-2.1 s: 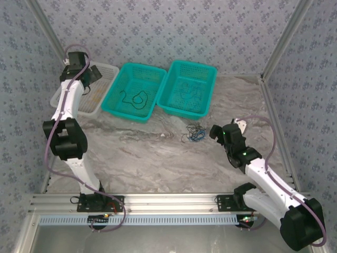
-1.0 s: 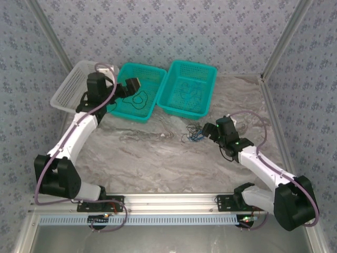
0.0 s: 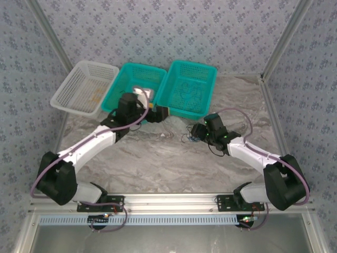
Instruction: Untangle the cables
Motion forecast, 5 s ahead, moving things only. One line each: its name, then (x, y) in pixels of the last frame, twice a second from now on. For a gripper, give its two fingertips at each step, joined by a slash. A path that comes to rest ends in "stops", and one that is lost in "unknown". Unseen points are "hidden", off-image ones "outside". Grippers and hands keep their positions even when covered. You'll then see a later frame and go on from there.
robot's left gripper: (153, 106)/(168, 109) (180, 135)/(187, 143) (185, 137)/(190, 145) (187, 135)/(191, 140) (189, 138)/(189, 138) (186, 130)/(186, 130) (188, 132)/(188, 132) (189, 132)/(189, 132) (191, 130)/(191, 130) (190, 133)/(190, 133) (187, 131)/(187, 131)
robot's right gripper: (194, 130)/(204, 135) (204, 125)/(214, 132) (206, 127)/(217, 135) (206, 127)/(217, 135) (203, 128)/(217, 136) (201, 127)/(216, 134) (194, 127)/(208, 132) (193, 125)/(200, 130) (194, 128)/(197, 131) (197, 132)/(197, 132) (208, 143)/(211, 145)

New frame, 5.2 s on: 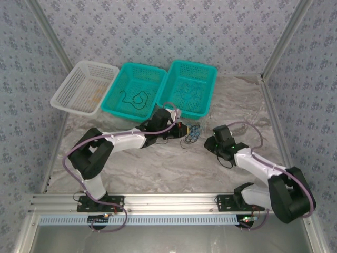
blue cable: (194, 133) (193, 133) (195, 130) (195, 130) (194, 129) (194, 128) (190, 125) (183, 120) (173, 117) (163, 116) (165, 123)
black cable: (193, 131) (192, 132) (192, 132) (192, 132) (192, 132) (192, 132) (191, 131) (190, 130) (188, 131) (186, 132) (186, 139)
black cable: (189, 139) (189, 140) (189, 140) (189, 140) (189, 140) (189, 140) (189, 141) (191, 143) (193, 144) (194, 146) (190, 148)
robot's left gripper: (188, 131)/(188, 131) (189, 130)/(189, 130) (189, 122)/(189, 122) (192, 124)/(192, 124) (192, 118)/(192, 118) (187, 118)/(187, 118) (180, 115)/(180, 115) (170, 109)/(170, 109) (142, 101)/(142, 101) (130, 101)/(130, 101) (145, 104)/(145, 104)
robot's right gripper: (208, 143)/(213, 147) (195, 134)/(211, 137) (188, 128)/(203, 126) (186, 127)/(202, 121) (187, 126)/(200, 122) (190, 125)/(201, 123) (192, 128)/(202, 129) (195, 134)/(203, 135) (197, 137)/(206, 137) (201, 139)/(211, 140) (182, 130)/(194, 127)

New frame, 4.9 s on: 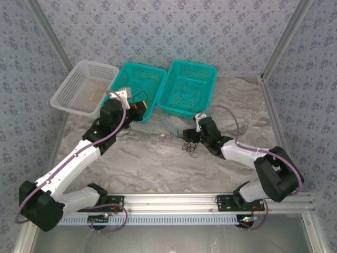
blue cable: (165, 123) (165, 123) (153, 126) (137, 131) (126, 135) (131, 136) (132, 134) (121, 129) (107, 122) (137, 100) (165, 73)
black cable: (186, 139) (186, 140) (180, 141) (172, 141) (165, 141) (164, 142) (166, 141) (176, 139) (190, 139) stops
black cable: (190, 148) (190, 149) (186, 148) (182, 148) (177, 147) (175, 146) (175, 146) (182, 145) (194, 146) stops
robot's left gripper: (144, 103)/(144, 103) (145, 104)/(145, 104) (127, 103)/(127, 103) (100, 108)/(100, 108) (76, 116)/(76, 116) (101, 114)/(101, 114) (101, 113)/(101, 113) (80, 109)/(80, 109) (76, 105)/(76, 105) (129, 85)/(129, 85) (160, 62)/(160, 62)
robot's right gripper: (185, 131)/(198, 129) (178, 130)/(186, 128) (187, 134)/(189, 134) (192, 133)/(196, 133) (197, 132)/(201, 132) (171, 133)/(184, 128) (162, 143)/(170, 137) (184, 137)/(186, 136) (189, 138)/(195, 137) (191, 126)/(210, 125) (203, 127)/(221, 130)

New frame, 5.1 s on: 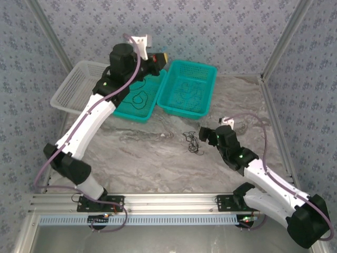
blue cable: (171, 67) (186, 45) (181, 40) (177, 30) (182, 55) (186, 80) (189, 95) stops
black cable: (190, 138) (190, 138) (190, 138) (190, 138) (190, 138) (190, 138) (190, 138) (190, 138) (190, 138) (190, 133) (190, 126)
black cable: (195, 147) (195, 147) (195, 147) (195, 147) (195, 147) (195, 147) (195, 147) (195, 147) (195, 147) (195, 143) (194, 138)
robot's left gripper: (165, 56)/(165, 56) (179, 29)/(179, 29) (171, 24)/(171, 24) outside (173, 19)/(173, 19) (179, 82)/(190, 82) (170, 81)/(187, 82) (161, 114)/(177, 112) (158, 113)/(173, 108) (154, 113)/(170, 109) (162, 111)/(175, 116)
robot's right gripper: (204, 128)/(223, 132) (212, 132)/(231, 137) (216, 133)/(234, 139) (216, 134)/(235, 140) (217, 134)/(235, 141) (219, 137)/(237, 143) (214, 137)/(232, 143) (200, 142)/(212, 144) (187, 137)/(199, 138) (191, 142)/(196, 142) (194, 131)/(194, 130)

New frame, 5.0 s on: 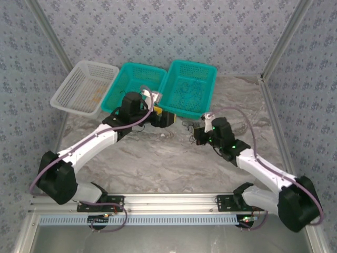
black cable: (190, 126) (186, 120) (185, 118) (181, 119) (177, 117) (178, 119) (179, 118) (181, 116) (179, 113) (177, 113) (181, 117)
black cable: (194, 138) (193, 133) (192, 133) (184, 138) (167, 137) (169, 149) stops
robot's left gripper: (162, 111)/(175, 116) (172, 112)/(178, 118) (177, 114)/(180, 117) (176, 112)/(176, 112) (174, 110)/(174, 110) (175, 111)/(175, 111) (176, 110)/(176, 110) (174, 108)/(174, 108) (166, 106)/(166, 106) (172, 108)/(172, 108) (177, 112)/(177, 112)
robot's right gripper: (194, 130)/(195, 130) (191, 123)/(191, 123) (189, 121)/(189, 121) (190, 123)/(193, 121) (185, 130)/(194, 125) (177, 134)/(189, 127) (182, 124)/(186, 122) (190, 115)/(190, 115) (204, 119)/(208, 119) (191, 116)/(199, 113) (184, 119)/(188, 114)

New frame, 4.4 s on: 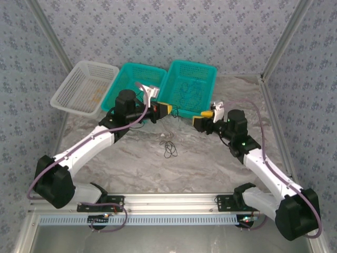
black cable: (176, 112) (180, 116) (185, 120) (187, 117) (186, 111) (185, 111) (198, 104) (203, 110) (163, 103) (138, 99) (137, 99)
robot's left gripper: (171, 107)/(171, 107) (176, 112)/(176, 112) (178, 112)/(178, 112) (177, 110)/(179, 114) (184, 120)/(191, 132) (186, 118)/(189, 121) (135, 103)/(135, 103) (125, 94)/(126, 94) (125, 89)/(125, 89) (115, 89)/(131, 81) (128, 106)/(146, 101)
robot's right gripper: (193, 117)/(201, 114) (185, 118)/(189, 114) (182, 117)/(183, 115) (189, 109)/(190, 109) (191, 106)/(191, 106) (191, 106)/(191, 105) (232, 108)/(232, 108) (216, 111)/(216, 112) (166, 99)/(167, 99) (149, 93)/(163, 90) (173, 128)/(188, 124)

